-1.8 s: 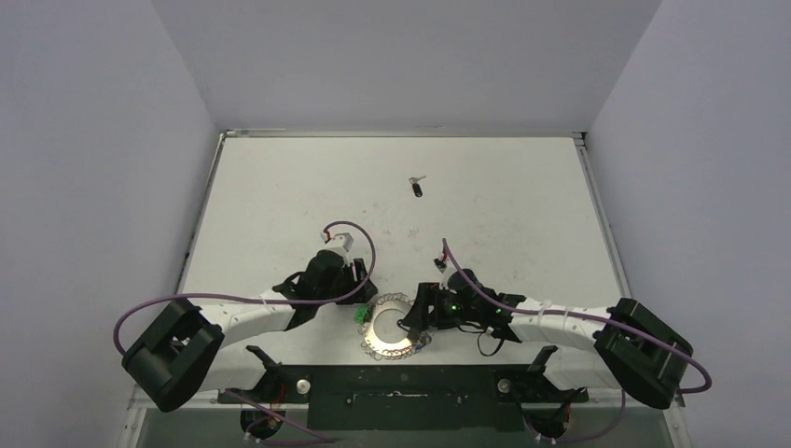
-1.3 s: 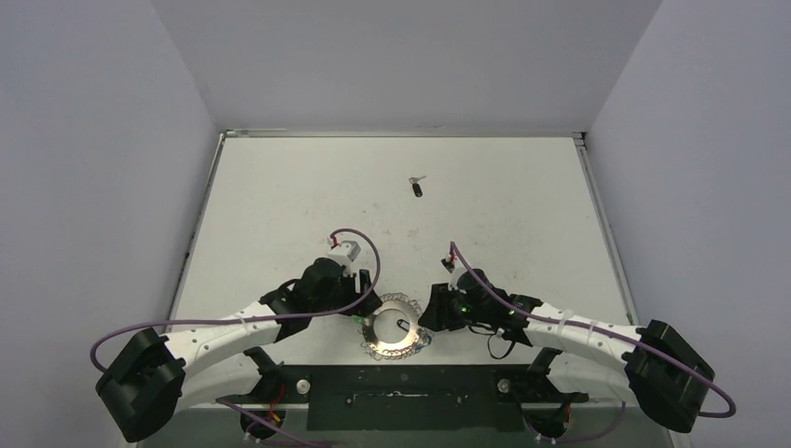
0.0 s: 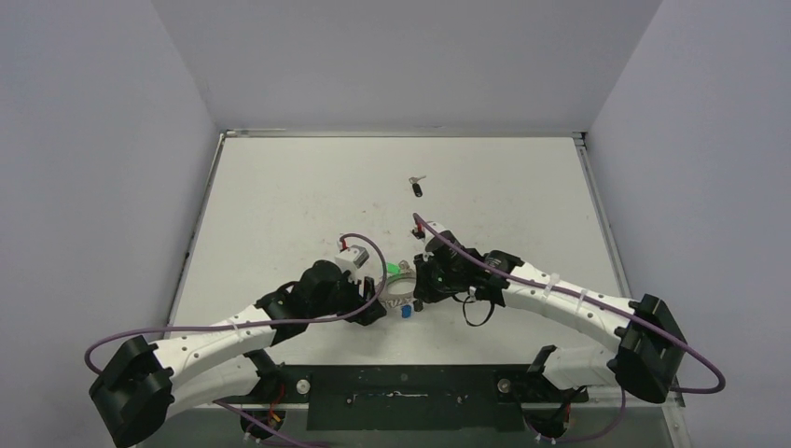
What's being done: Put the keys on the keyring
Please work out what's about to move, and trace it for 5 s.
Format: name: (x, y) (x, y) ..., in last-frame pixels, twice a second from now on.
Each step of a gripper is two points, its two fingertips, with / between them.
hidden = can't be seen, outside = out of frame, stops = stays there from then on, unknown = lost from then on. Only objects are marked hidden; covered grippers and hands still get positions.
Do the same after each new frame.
large metal keyring disc: (398, 290) (394, 285) (401, 317) (394, 324) (389, 333) (390, 332) (398, 336) stops
green-tagged key: (395, 267) (393, 271) (400, 315) (395, 317) (392, 322) (391, 322) (397, 327) (398, 329) (389, 323) hidden hidden
blue-tagged key: (407, 311) (403, 300) (402, 318) (399, 327) (398, 333) (399, 333) (409, 334) (407, 332) hidden hidden (424, 304)
black-tagged key: (418, 306) (412, 297) hidden (408, 313) (404, 319) (404, 319) (409, 322) hidden hidden hidden hidden
robot's left gripper: (368, 304)/(385, 311) (366, 297)/(381, 307) (373, 280)/(384, 295) (383, 290)/(388, 302) (394, 301)/(395, 309) (395, 304)/(396, 307) (399, 310)/(400, 315) (400, 308)/(400, 313) (394, 307)/(394, 309) (387, 302)/(390, 312) (365, 313)/(380, 321)
robot's right gripper: (416, 295)/(419, 294) (410, 286)/(413, 284) (404, 293)/(406, 291) (399, 304)/(400, 301) (397, 310)/(398, 307) (397, 310)/(398, 307) (398, 310)/(399, 307) (399, 309)/(399, 306) (397, 305)/(405, 288) (413, 296)/(429, 277) (433, 315)/(453, 308)

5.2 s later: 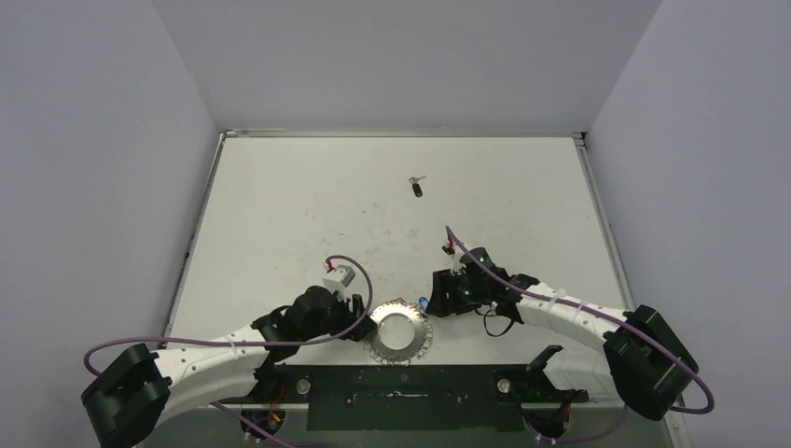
large metal keyring disc: (397, 332) (396, 330) (388, 321) (382, 313) (383, 314) (383, 313) (393, 307) (423, 291) (382, 305) (389, 304) (395, 305)
green-tagged key: hidden hidden hidden (368, 304) hidden hidden (381, 306) (450, 307) hidden hidden hidden
blue-tagged key: (424, 304) (429, 315) (428, 313) (426, 312) (424, 316) hidden hidden hidden (376, 307) (386, 309) (392, 311)
robot's left gripper: (360, 320)/(376, 325) (370, 309)/(372, 310) (367, 277)/(368, 278) (378, 279)/(392, 290) (363, 299)/(385, 308) (344, 296)/(370, 298) (346, 304)/(368, 300) (354, 303)/(375, 302) (335, 304)/(358, 301) (322, 312)/(346, 306) (359, 303)/(369, 301)
robot's right gripper: (428, 310)/(444, 306) (422, 306)/(424, 306) (435, 307)/(440, 306) (432, 308)/(444, 306) (408, 310)/(419, 302) (414, 317)/(417, 314) (421, 297)/(424, 295) (417, 276)/(419, 274) (373, 305)/(375, 303) (374, 313)/(396, 297) (408, 311)/(423, 304)

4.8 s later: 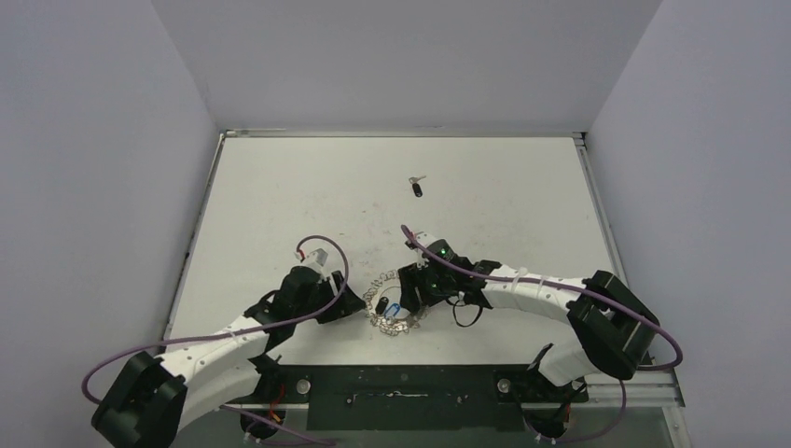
large metal keyring disc: (394, 303) (397, 309) (399, 309) (398, 312) (399, 312) (400, 312) (401, 312) (405, 312) (405, 312) (407, 313) (412, 314)
blue-tagged key: (393, 311) (391, 313) (392, 316) (391, 316) (391, 316) (392, 316) (392, 318) (394, 317) (395, 317) (399, 319) (410, 323)
black-tagged key: (381, 306) (384, 308) (386, 308) (384, 308) (384, 310) (383, 311) (384, 312) hidden hidden hidden (398, 317)
robot's left gripper: (346, 309)/(363, 304) (375, 289)/(386, 288) (353, 279)/(372, 283) (342, 305)/(356, 308) (343, 305)/(356, 309) (352, 302)/(362, 307) (359, 300)/(367, 307) (366, 302)/(373, 308) (370, 298)/(373, 300) (365, 300)/(372, 308) (370, 293)/(376, 304)
robot's right gripper: (402, 304)/(422, 295) (409, 326)/(428, 317) (397, 309)/(408, 288) (379, 309)/(378, 295) (378, 312)/(377, 307) (378, 312)/(377, 308) (379, 312)/(378, 309) (380, 310)/(380, 307) (381, 309)/(380, 306) (380, 311)/(380, 308) (394, 318)/(394, 314)

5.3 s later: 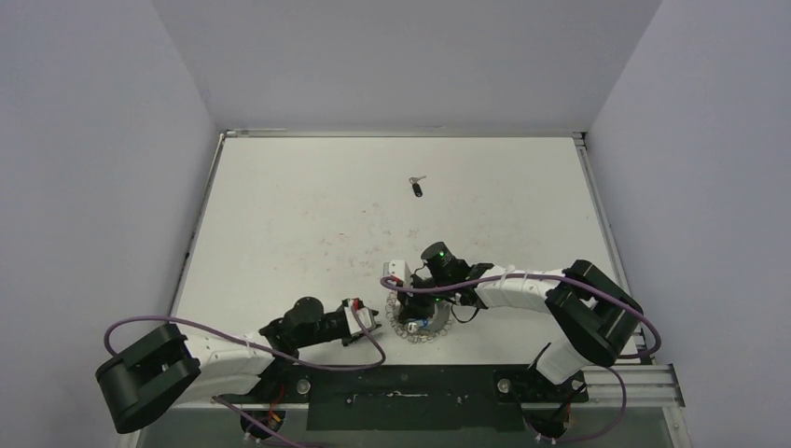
robot's left gripper: (379, 313)/(382, 323) (386, 321)/(389, 329) (384, 306)/(389, 316) (378, 307)/(384, 317) (379, 312)/(383, 319) (386, 306)/(390, 312) (387, 306)/(388, 307) (389, 309)/(390, 311) (393, 308)/(394, 310) (388, 307)/(389, 309) (385, 309)/(386, 312)
robot's right gripper: (399, 317)/(399, 313) (400, 317)/(400, 314) (396, 313)/(396, 310) (393, 310)/(393, 307) (393, 310)/(393, 307) (393, 309)/(394, 306) (393, 308)/(394, 305) (393, 311)/(395, 301) (397, 311)/(398, 297) (392, 310)/(391, 300) (388, 308)/(387, 300)

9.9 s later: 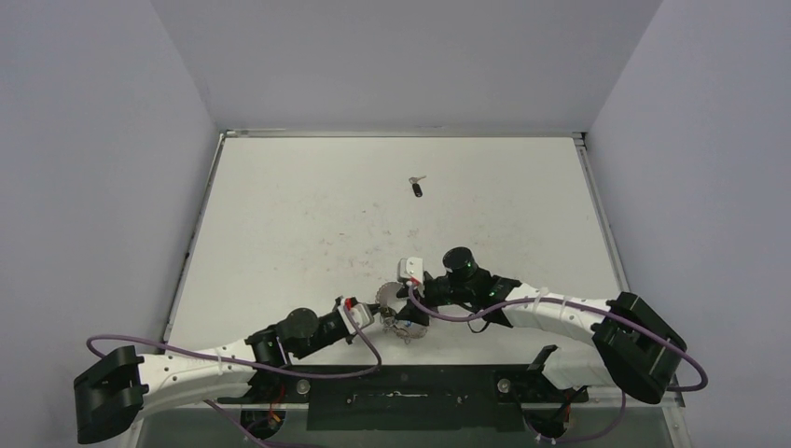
blue-tagged key: (403, 323) (403, 321) (402, 322) (401, 320) (401, 319) (399, 315) (400, 314) (400, 314) (398, 314) (389, 318) (386, 319)
robot's right gripper: (395, 316)/(396, 296) (388, 315)/(386, 304) (384, 315)/(383, 306) (382, 311)/(382, 308) (382, 311)/(382, 308) (384, 307)/(383, 304) (384, 307)/(384, 304) (383, 307)/(383, 304) (384, 309)/(384, 305) (382, 309)/(382, 302) (382, 307)/(381, 299)

